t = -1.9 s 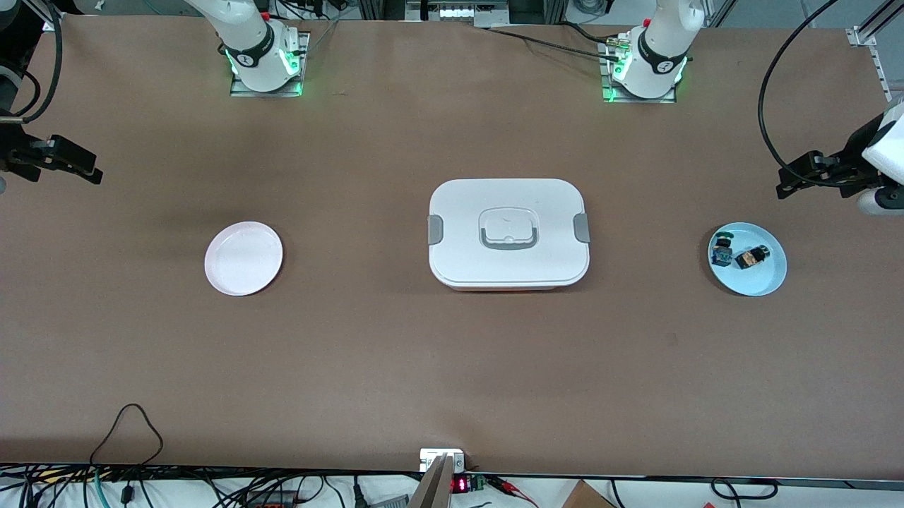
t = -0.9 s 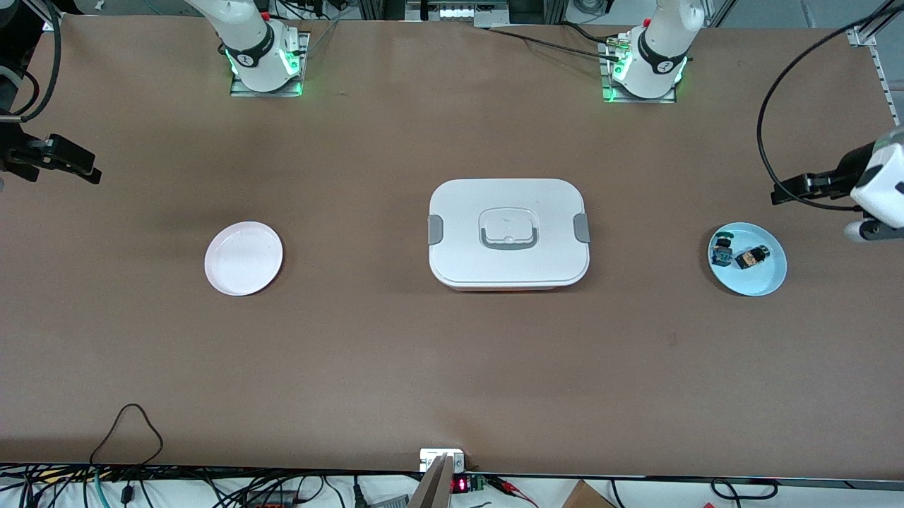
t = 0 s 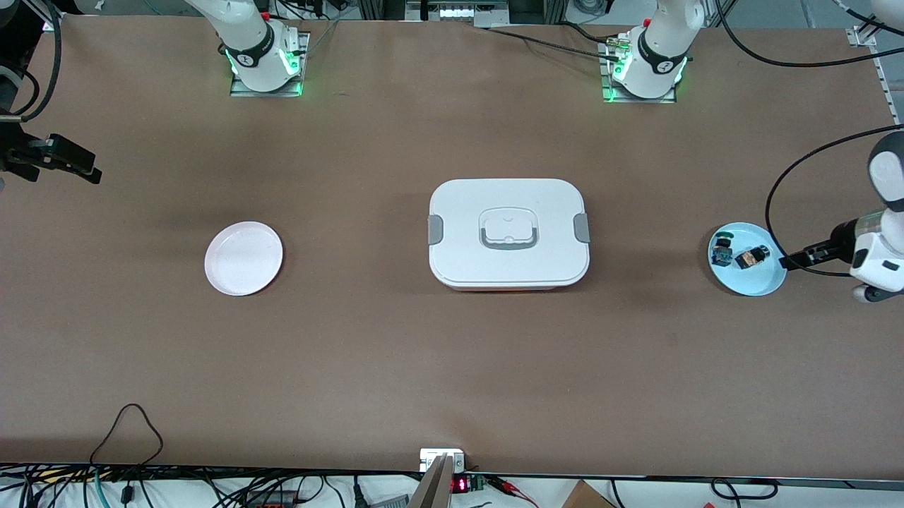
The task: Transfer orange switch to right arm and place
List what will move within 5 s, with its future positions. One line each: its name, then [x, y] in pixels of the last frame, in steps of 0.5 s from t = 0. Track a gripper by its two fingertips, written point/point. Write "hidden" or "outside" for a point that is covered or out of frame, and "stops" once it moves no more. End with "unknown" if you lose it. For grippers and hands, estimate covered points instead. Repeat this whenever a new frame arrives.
orange and black switch: [753, 257] [753, 257] [753, 257] [753, 257] [753, 257] [750, 255] [750, 252] [712, 243] [627, 231] [532, 219] [456, 206]
robot's left gripper: [783, 264]/[822, 249] [756, 276]/[789, 263] [740, 271]/[772, 258] [743, 272]/[775, 259] [743, 266]/[774, 253] [741, 261]/[764, 250] [758, 261]/[785, 252] [699, 236]/[728, 241] [631, 226]/[642, 251] [535, 210]/[537, 250] [437, 183]/[440, 227]
robot's right gripper: [41, 176]/[98, 179] [42, 175]/[98, 178] [42, 175]/[99, 177] [42, 175]/[99, 177] [42, 175]/[99, 177] [43, 175]/[99, 178] [44, 175]/[100, 178] [46, 176]/[103, 178] [75, 174]/[125, 172] [190, 174]/[209, 158] [286, 172]/[279, 162]

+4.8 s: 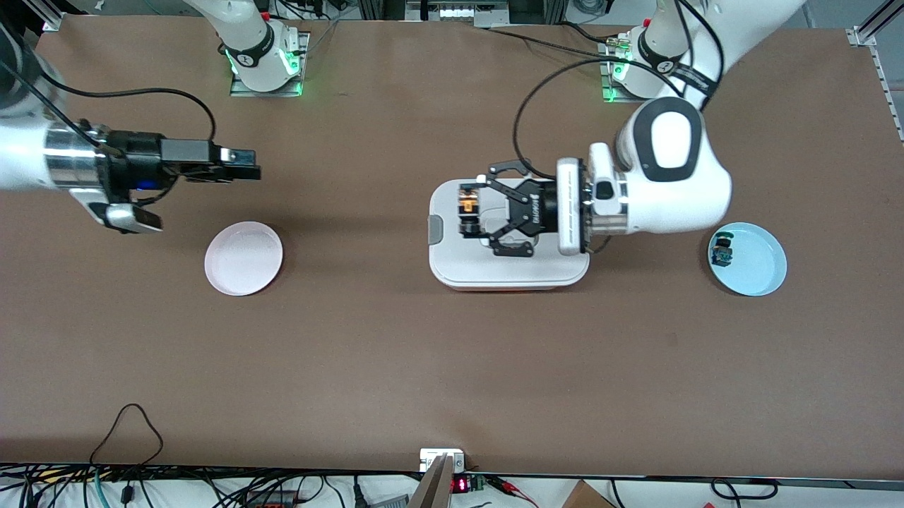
orange and black switch: [469, 212] [432, 196] [395, 181] [391, 178] [390, 176] [390, 176] [392, 180] [393, 182] [392, 181] [365, 188] [311, 202]
robot's left gripper: [463, 191]/[466, 234] [399, 170]/[405, 214] [385, 160]/[390, 204] [385, 161]/[390, 205] [380, 156]/[385, 199] [380, 156]/[385, 199] [382, 160]/[387, 203] [382, 162]/[388, 205] [384, 156]/[391, 208] [407, 142]/[417, 203] [485, 150]/[487, 209]
robot's right gripper: [260, 173]/[256, 159] [329, 168]/[320, 164] [375, 164]/[366, 164] [390, 163]/[380, 164] [397, 181]/[389, 182] [399, 180]/[396, 180] [393, 175]/[390, 172] [399, 172]/[398, 171] [399, 171]/[398, 170] [382, 179]/[381, 178] [311, 201]/[317, 195]

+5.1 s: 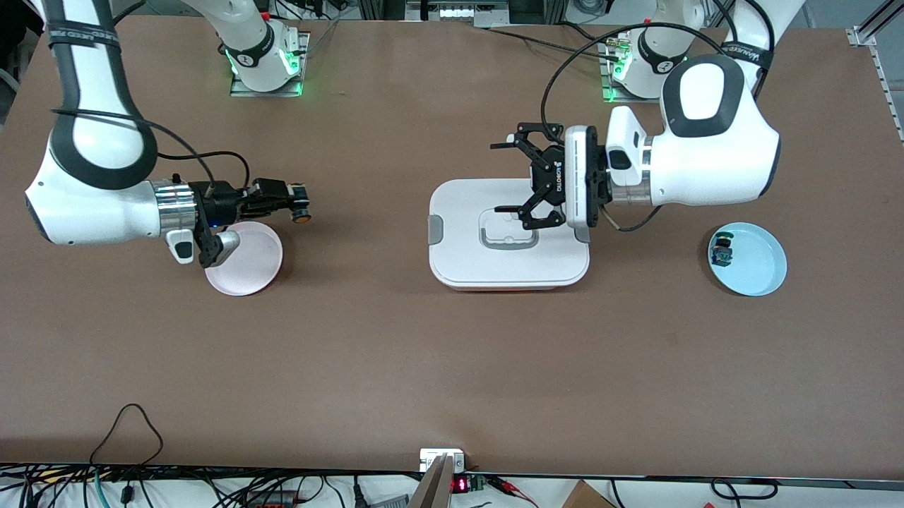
orange and black switch: [299, 203] [222, 226] [227, 247] [238, 248] stops
robot's left gripper: [492, 149]/[495, 207] [535, 159]/[549, 205] [591, 189]/[627, 220] [650, 195]/[703, 207] [710, 197]/[768, 200] [731, 194]/[788, 192] [738, 189]/[794, 185] [739, 188]/[796, 184] stops
robot's right gripper: [299, 201]/[306, 193] [211, 228]/[222, 213] [216, 256]/[223, 240] [230, 257]/[235, 243] [235, 262]/[239, 248] [227, 268]/[236, 241] [190, 273]/[203, 234] [156, 268]/[183, 225] [147, 234]/[193, 219] [80, 213]/[135, 211] [48, 185]/[98, 189]

